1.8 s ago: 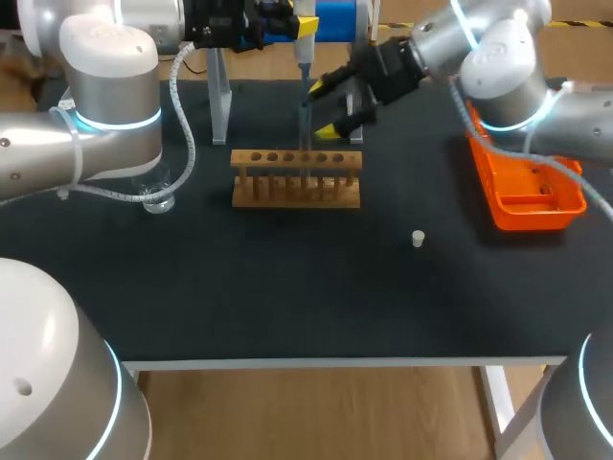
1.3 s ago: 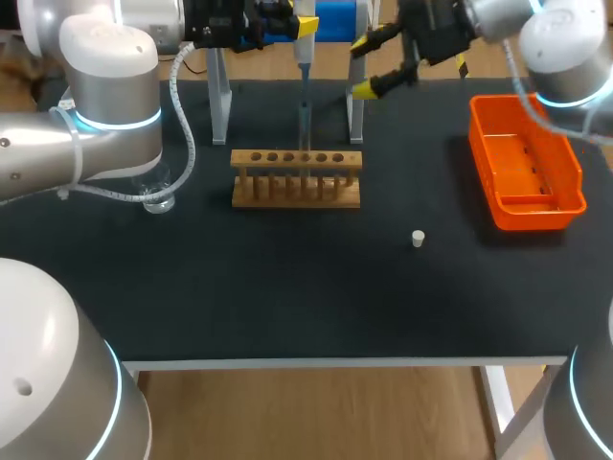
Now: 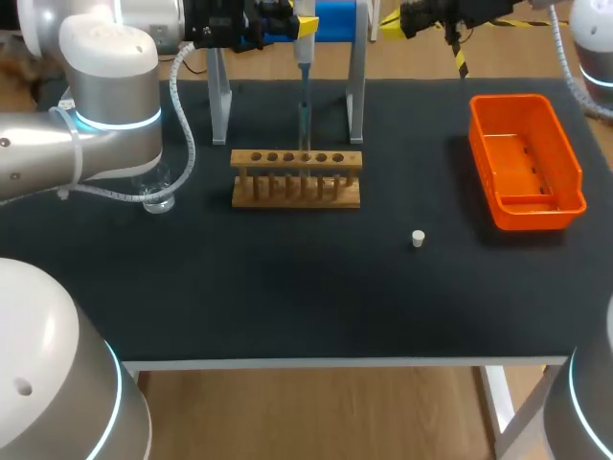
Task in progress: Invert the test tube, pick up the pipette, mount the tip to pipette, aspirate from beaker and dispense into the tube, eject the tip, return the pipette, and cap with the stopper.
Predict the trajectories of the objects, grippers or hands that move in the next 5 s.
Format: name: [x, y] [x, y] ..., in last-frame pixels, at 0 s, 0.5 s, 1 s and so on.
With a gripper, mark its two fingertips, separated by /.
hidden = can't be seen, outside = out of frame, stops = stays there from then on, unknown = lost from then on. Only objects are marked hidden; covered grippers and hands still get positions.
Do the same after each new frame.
robot's right gripper: [377, 32]/[377, 32] outside outside outside outside outside outside outside outside outside outside

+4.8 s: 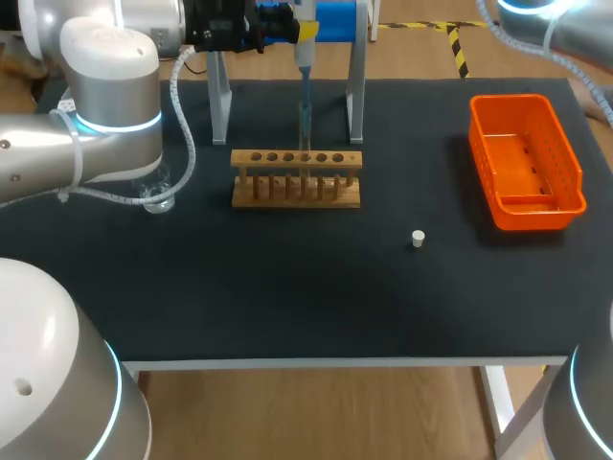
robot's right gripper: outside outside outside outside outside outside outside outside outside outside [375, 82]/[365, 45]

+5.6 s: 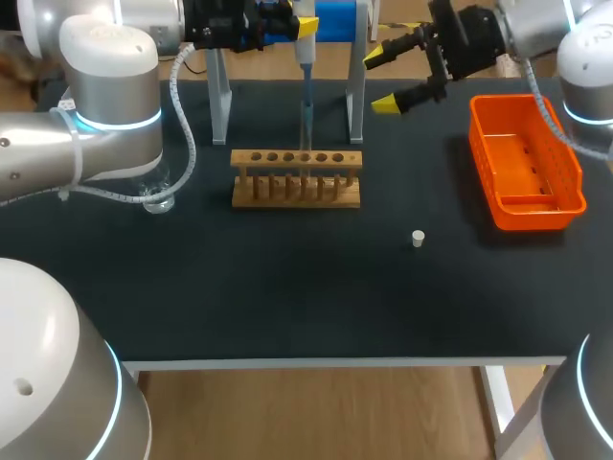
white and blue pipette: [306, 43] [306, 43] [306, 43] [306, 43] [306, 43] [306, 43] [306, 43] [306, 43] [307, 42] [309, 38] [311, 32]
robot's left gripper: [313, 13]/[317, 20] [313, 13]/[317, 20] [313, 13]/[317, 20] [313, 13]/[317, 20] [313, 13]/[317, 20] [313, 13]/[317, 20] [313, 13]/[317, 20] [313, 13]/[317, 20] [313, 13]/[317, 20] [318, 6]/[322, 14] [320, 2]/[324, 10]
robot's right gripper: [370, 106]/[361, 69] [371, 129]/[362, 93] [355, 155]/[342, 120] [325, 153]/[313, 122] [309, 153]/[301, 121] [300, 153]/[293, 121] [296, 157]/[289, 124] stops

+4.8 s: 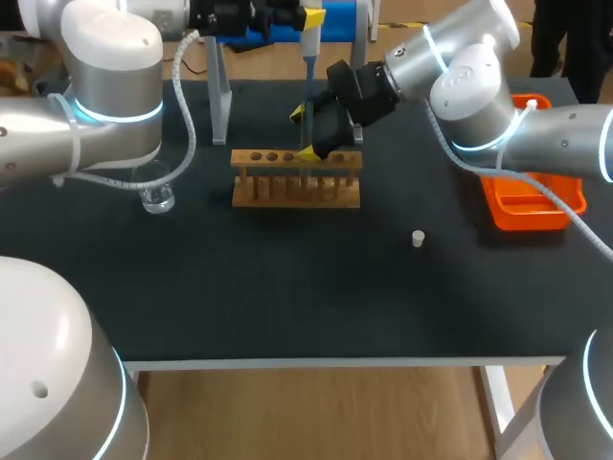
white and blue pipette: [310, 34] [313, 27] [314, 20] [315, 14] [316, 7] [314, 3] [302, 2] [285, 55] [294, 110] [305, 120] [311, 127]
robot's left gripper: [319, 5]/[324, 12] outside/[326, 6] outside outside outside outside outside [295, 29]/[301, 39] [305, 83]/[310, 94] [316, 93]/[321, 104] [318, 97]/[324, 107]

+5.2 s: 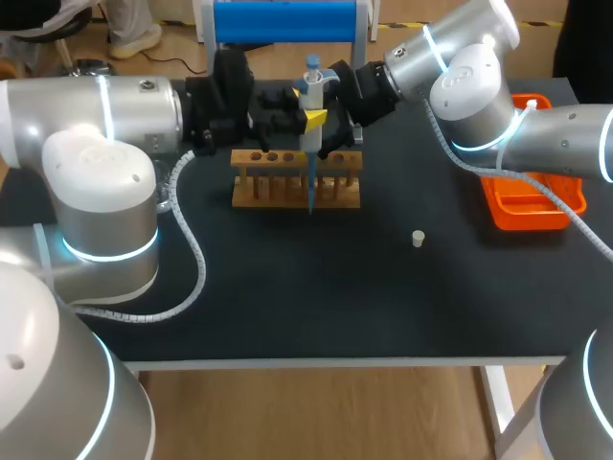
robot's right gripper: [295, 157]/[289, 124] [295, 157]/[289, 124] [296, 157]/[289, 124] [333, 154]/[323, 118] [369, 149]/[353, 111] [367, 153]/[349, 113] [342, 155]/[330, 115] [322, 156]/[315, 116] [304, 153]/[300, 114] [296, 146]/[293, 117] [296, 136]/[295, 125]

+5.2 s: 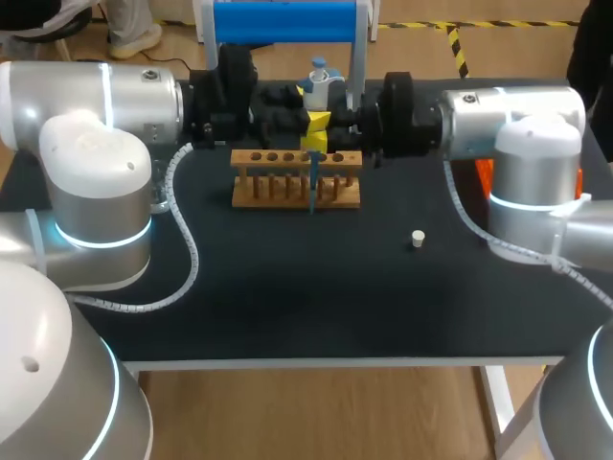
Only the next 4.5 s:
white and blue pipette: [316, 129] [329, 118] [360, 103] [399, 90] [450, 77] [506, 73] [532, 75] [557, 77] [554, 75] [556, 81]
robot's left gripper: [323, 101]/[329, 113] [317, 89]/[334, 126] stops
robot's right gripper: [297, 136]/[295, 125] [306, 130]/[305, 120] [342, 116]/[339, 106] [383, 98]/[379, 89] [434, 84]/[430, 75] [489, 82]/[485, 74] [524, 79]/[521, 71] [543, 80]/[538, 72] [538, 81]/[533, 72] [545, 88]/[538, 80]

